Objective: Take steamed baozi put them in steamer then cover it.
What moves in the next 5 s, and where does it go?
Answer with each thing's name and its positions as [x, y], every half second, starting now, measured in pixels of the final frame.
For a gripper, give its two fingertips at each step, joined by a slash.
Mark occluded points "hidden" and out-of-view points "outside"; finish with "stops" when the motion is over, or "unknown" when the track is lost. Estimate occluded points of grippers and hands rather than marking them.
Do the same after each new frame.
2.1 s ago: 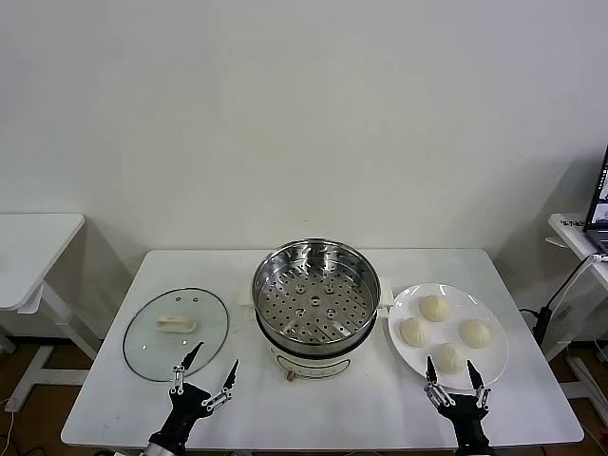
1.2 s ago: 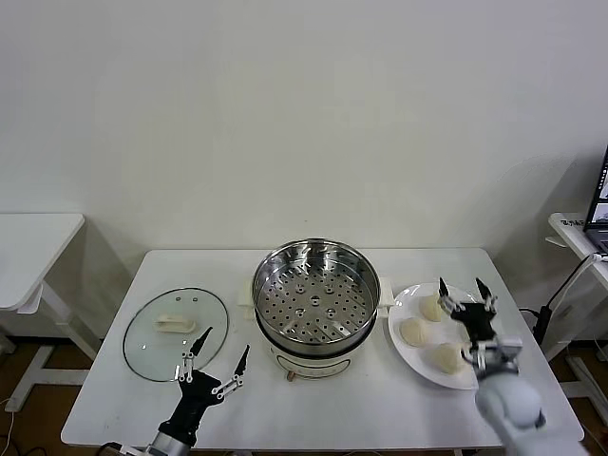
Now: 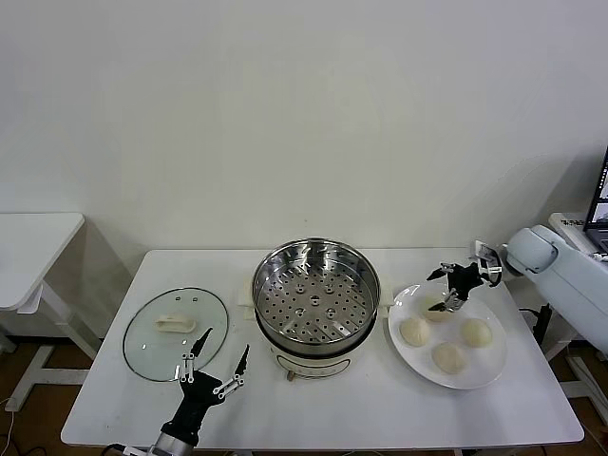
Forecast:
white baozi: [435, 308] [435, 308] [434, 307] [432, 293] [402, 260] [352, 250] [325, 260] [316, 269] stops
robot's left gripper: [210, 329]/[248, 346] [204, 328]/[244, 345] [204, 329]/[243, 346] [204, 327]/[243, 344] [206, 326]/[246, 343] [204, 325]/[243, 343] [199, 324]/[239, 341] [197, 324]/[237, 340] [199, 322]/[239, 339] stops
robot's right gripper: [436, 282]/[438, 313] [439, 289]/[447, 319] [436, 292]/[445, 319] [436, 283]/[446, 308] [390, 235]/[412, 256] [334, 240]/[362, 250] [311, 260]/[339, 265] [303, 265]/[336, 271] [338, 234]/[370, 252] [413, 253]/[432, 284] [424, 295]/[437, 326]

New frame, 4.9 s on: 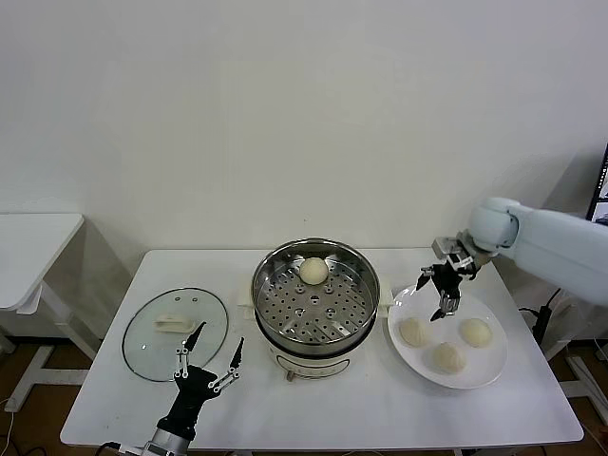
white baozi: [415, 332] [415, 332] [414, 331] [420, 308] [408, 263] [354, 265] [319, 282] [284, 298] stops
robot's right gripper: [424, 292]/[437, 323] [419, 309]/[430, 340] [414, 316]/[423, 344] [421, 303]/[430, 329] [401, 249]/[416, 275] [335, 258]/[348, 284] [294, 276]/[305, 300] [284, 282]/[296, 312] [310, 268]/[326, 299] [409, 264]/[430, 297] [457, 309]/[477, 343]

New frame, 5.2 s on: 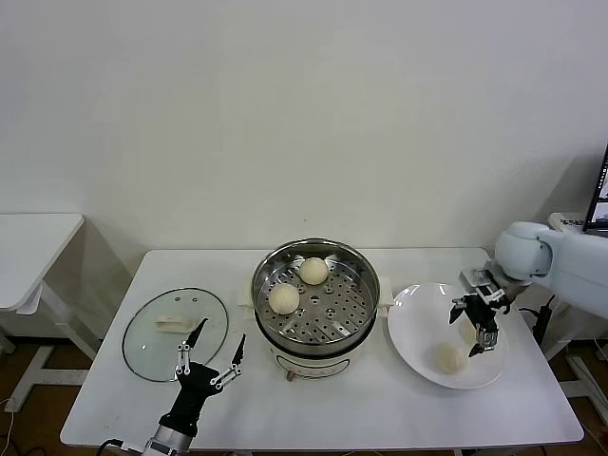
white baozi: [449, 357] [449, 357] [449, 357] [416, 324] [374, 283] [338, 298] [321, 324] [318, 329] stops
robot's right gripper: [457, 322]/[475, 356] [448, 335]/[464, 369] [449, 343]/[462, 370] [436, 303]/[453, 329] [368, 260]/[398, 279] [321, 297]/[355, 301] [310, 325]/[344, 322] [303, 328]/[342, 323] [337, 279]/[377, 287] [442, 256]/[470, 285] [486, 289]/[502, 322]

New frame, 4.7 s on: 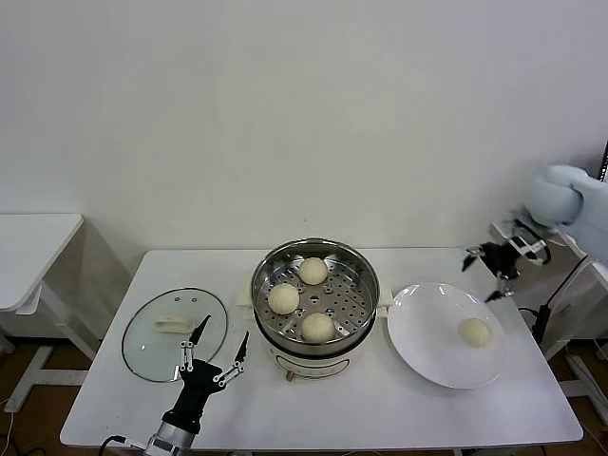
white baozi: [475, 333] [475, 333] [476, 332] [476, 331] [475, 317] [448, 276] [390, 264] [375, 275] [361, 285] [349, 294] [350, 294]
robot's right gripper: [470, 270]/[493, 301] [485, 298]/[498, 331] [477, 312]/[489, 343] [477, 317]/[487, 346] [481, 308]/[490, 334] [449, 259]/[462, 285] [387, 250]/[401, 277] [352, 265]/[365, 290] [348, 274]/[361, 298] [348, 274]/[365, 303] [324, 254]/[338, 285]

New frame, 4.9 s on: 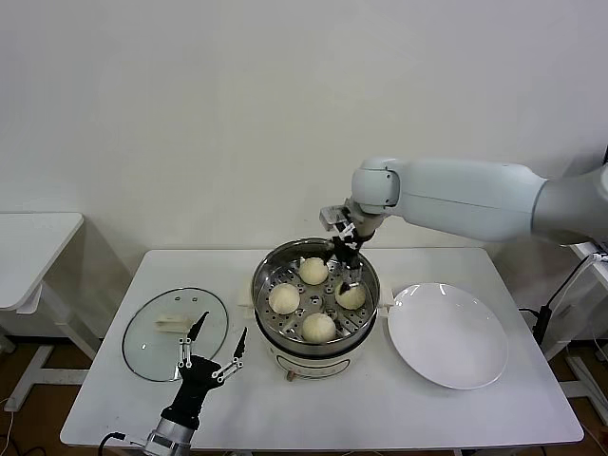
glass lid with cream handle: [176, 334] [176, 334] [176, 334] [176, 334] [176, 334] [176, 334] [176, 334] [176, 334] [175, 334] [169, 329] [166, 308]
robot's left gripper: [205, 313]/[245, 330] [206, 308]/[246, 325] [205, 299]/[245, 317] [192, 297]/[228, 315] [167, 314]/[191, 334] [165, 313]/[177, 332] [168, 304]/[176, 323] [171, 294]/[177, 314] [173, 296]/[176, 309] [175, 302]/[175, 305] [160, 279]/[161, 282]
robot's right gripper: [333, 263]/[348, 293] [299, 192]/[298, 230] [381, 145]/[348, 171] [462, 204]/[421, 210] [482, 277]/[442, 275] [480, 303]/[440, 300] [478, 311]/[439, 308] [481, 315]/[441, 311] [480, 313]/[440, 309] [479, 312]/[438, 308] [476, 309]/[436, 306]

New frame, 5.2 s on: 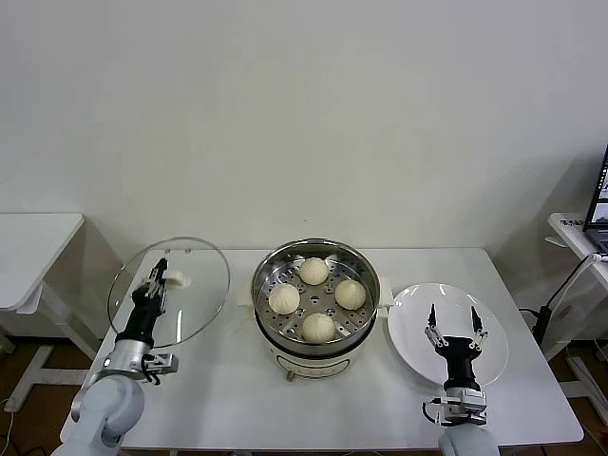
glass lid with cream handle: [169, 293] [228, 274] [292, 287] [311, 288] [318, 289] stops
robot's left gripper: [162, 263]/[164, 266] [210, 231]/[212, 235] [279, 242]/[281, 246] [312, 245]/[313, 249] [320, 246]/[321, 250] [319, 247]/[319, 251] [317, 250]/[317, 254] [317, 252]/[316, 257] [316, 244]/[316, 263] [314, 247]/[315, 275] [280, 237]/[292, 267]

